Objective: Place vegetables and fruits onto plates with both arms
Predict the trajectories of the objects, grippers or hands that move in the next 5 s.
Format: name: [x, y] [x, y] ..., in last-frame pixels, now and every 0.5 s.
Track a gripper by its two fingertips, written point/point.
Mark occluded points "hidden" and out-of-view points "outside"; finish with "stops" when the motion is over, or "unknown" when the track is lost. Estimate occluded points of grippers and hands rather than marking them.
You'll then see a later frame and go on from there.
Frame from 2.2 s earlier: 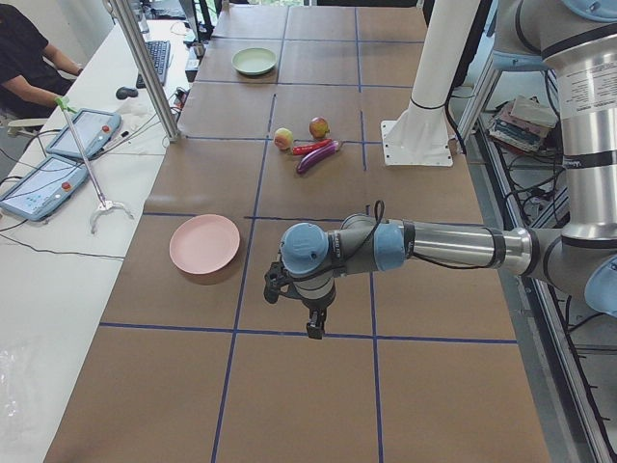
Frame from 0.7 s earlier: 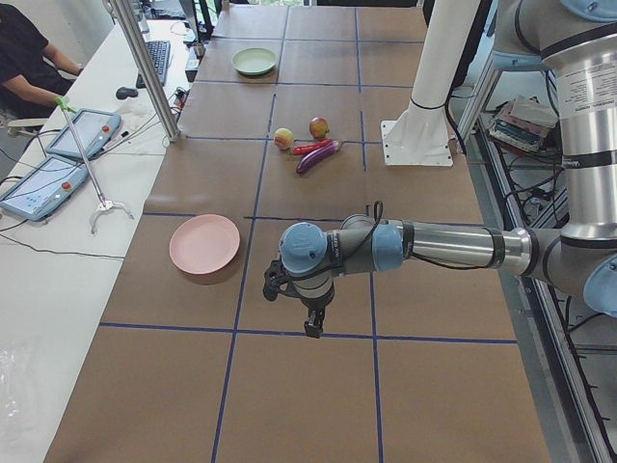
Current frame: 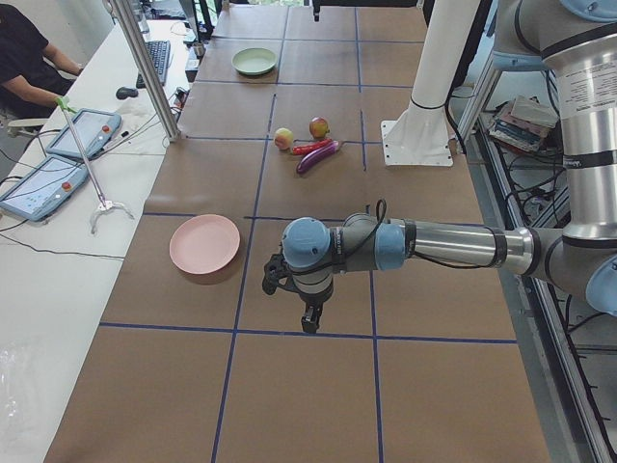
red-yellow pomegranate: [319, 127] [319, 127] [319, 127] [319, 127] [319, 127] [319, 127] [306, 110] [287, 88] [269, 65] [261, 56] [255, 49]
robot's left gripper: [315, 326]/[324, 292] [314, 325]/[323, 291] [314, 322]/[323, 288] [314, 321]/[323, 287] [312, 320]/[322, 286] [304, 302]/[311, 270] [303, 274]/[307, 244] [303, 220]/[302, 194] [314, 174]/[307, 153] [320, 164]/[309, 148] [320, 170]/[308, 155]
robot's right gripper: [315, 26]/[314, 21] [303, 58]/[307, 53] [307, 96]/[313, 88] [306, 116]/[314, 106] [309, 127]/[317, 115] [313, 133]/[321, 121] [315, 134]/[322, 124] [295, 104]/[301, 96] [268, 73]/[271, 63] [251, 62]/[254, 52] [250, 55]/[252, 46]

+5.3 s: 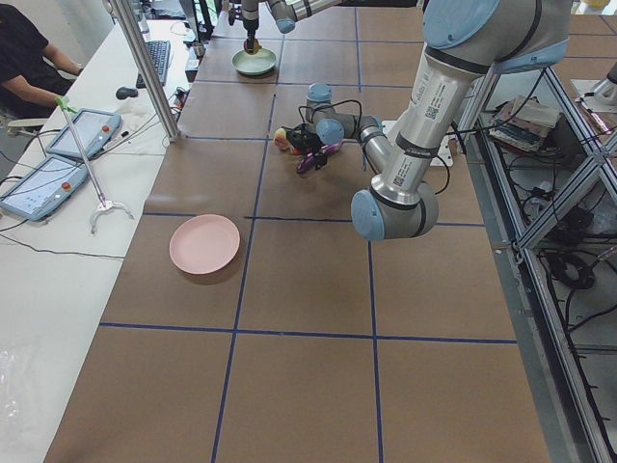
purple eggplant: [318, 156] [318, 156] [310, 161] [277, 181] [244, 201] [220, 221] [215, 242] stops
robot's left gripper: [317, 170]/[304, 156] [313, 172]/[302, 159] [302, 168]/[296, 162] [264, 164]/[261, 157] [217, 201]/[216, 193] [194, 237]/[194, 229] [192, 255]/[193, 240] [189, 252]/[191, 232] [190, 238]/[189, 218] [215, 199]/[209, 179] [255, 168]/[245, 150]
robot's right gripper: [250, 55]/[252, 45] [251, 52]/[253, 41] [261, 40]/[264, 33] [274, 60]/[280, 55] [286, 82]/[294, 78] [291, 100]/[301, 93] [279, 122]/[291, 114] [273, 136]/[286, 126] [278, 142]/[290, 132] [276, 142]/[287, 133] [258, 123]/[267, 116]

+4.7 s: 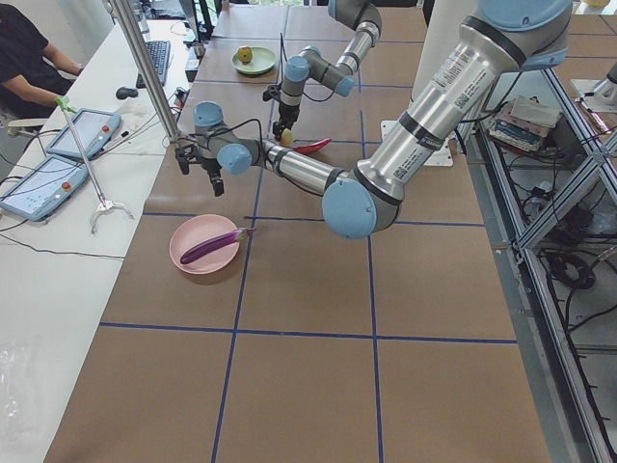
yellow-pink peach: [283, 138] hidden [244, 83] [249, 73] [254, 62] [259, 51] stops
red chili pepper: [309, 148] [309, 148] [309, 148] [309, 148] [309, 148] [307, 148] [268, 162] [236, 178] [223, 201] [211, 223] [202, 238]
robot's left gripper: [230, 185]/[222, 166] [267, 163]/[256, 145] [285, 159]/[274, 142] [296, 158]/[285, 143] [306, 157]/[295, 143] [300, 155]/[296, 148] [266, 154]/[262, 147] [219, 192]/[216, 184] [192, 228]/[189, 217] [195, 229]/[189, 207] [203, 244]/[207, 216]
robot's right gripper: [273, 139]/[282, 131] [250, 111]/[259, 105] [237, 72]/[243, 64] [246, 57]/[250, 48] [250, 57]/[254, 48] [248, 53]/[253, 42] [265, 45]/[269, 37] [285, 37]/[289, 30] [288, 35]/[291, 28] [290, 32]/[293, 25] [299, 19]/[301, 12]

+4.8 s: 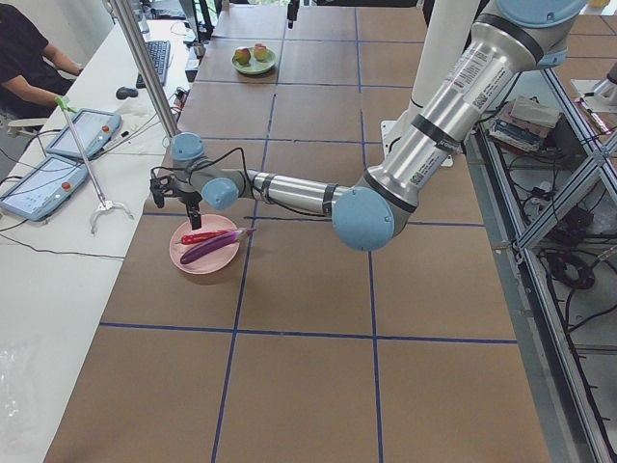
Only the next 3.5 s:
robot's left gripper: [200, 234]/[199, 208] [216, 263]/[225, 235] [229, 290]/[243, 260] [264, 301]/[275, 268] [277, 301]/[287, 268] [278, 298]/[288, 266] [281, 300]/[291, 267] [282, 300]/[292, 268]
robot's right gripper: [295, 24]/[298, 17] [308, 7]/outside [324, 2]/outside [329, 2]/outside stops

